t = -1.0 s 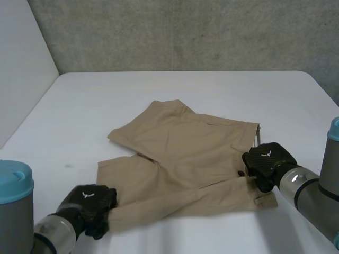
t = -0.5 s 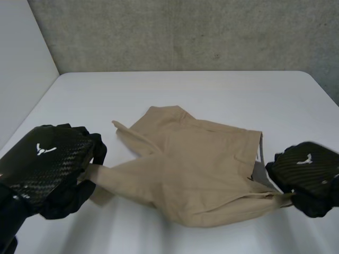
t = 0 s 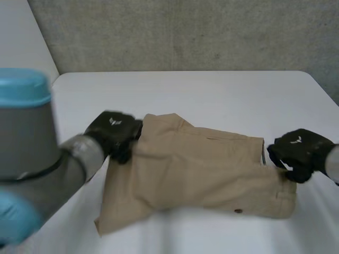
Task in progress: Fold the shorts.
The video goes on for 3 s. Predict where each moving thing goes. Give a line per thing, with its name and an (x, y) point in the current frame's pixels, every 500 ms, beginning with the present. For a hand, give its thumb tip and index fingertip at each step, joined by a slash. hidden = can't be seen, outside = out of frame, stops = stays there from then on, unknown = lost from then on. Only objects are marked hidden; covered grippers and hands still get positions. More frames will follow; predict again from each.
tan shorts: (191, 170) (192, 148) (191, 146) (196, 148) (204, 154) (204, 159) (201, 162)
left black robot hand: (128, 157)/(140, 132) (148, 120)/(155, 102) (144, 114)/(154, 69) (134, 165)/(143, 112) (125, 171)/(133, 117) (139, 167)/(147, 113) (185, 164)/(197, 115)
right black robot hand: (287, 176)/(275, 161) (259, 134)/(251, 117) (263, 132)/(256, 92) (274, 174)/(267, 141) (255, 155)/(247, 139) (215, 147)/(200, 123) (234, 157)/(222, 117)

